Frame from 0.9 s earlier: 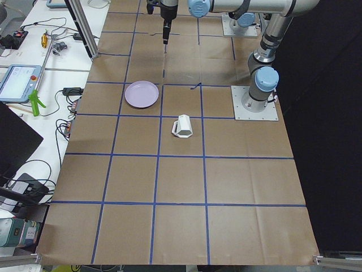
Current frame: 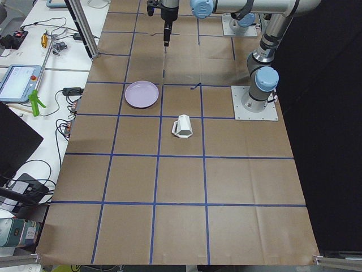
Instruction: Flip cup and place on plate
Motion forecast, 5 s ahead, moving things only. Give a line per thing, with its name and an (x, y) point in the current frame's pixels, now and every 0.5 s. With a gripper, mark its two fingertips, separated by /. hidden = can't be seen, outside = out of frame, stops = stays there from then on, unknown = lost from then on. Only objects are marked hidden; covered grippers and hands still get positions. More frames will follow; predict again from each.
white faceted cup: (183, 126) (183, 126) (183, 126) (183, 126) (183, 126) (183, 126) (183, 126) (183, 126) (182, 125) (182, 124) (174, 114)
black two-finger gripper: (166, 46)/(166, 44) (172, 67)/(172, 64) (177, 88)/(178, 84) (181, 108)/(181, 104) (183, 128)/(183, 124) (184, 136)/(184, 134) (185, 130)/(184, 132) (186, 123)/(184, 129) (185, 123)/(184, 127) (185, 122)/(184, 125) (174, 113)/(174, 114)

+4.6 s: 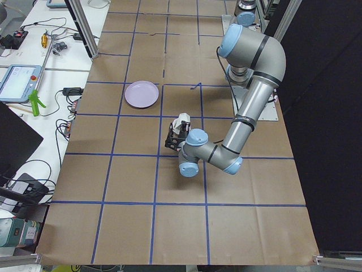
white faceted cup: (182, 124) (173, 112) (165, 101) (153, 91) (145, 88) stops
black two-finger gripper: (184, 122)/(184, 125) (173, 112)/(173, 113) (161, 102)/(162, 100) (150, 89)/(149, 87) (144, 81)/(141, 79) (145, 81)/(140, 79) (145, 80)/(140, 77) (147, 76)/(142, 73) (148, 73)/(144, 70) (155, 61)/(151, 57) (162, 49)/(159, 45)

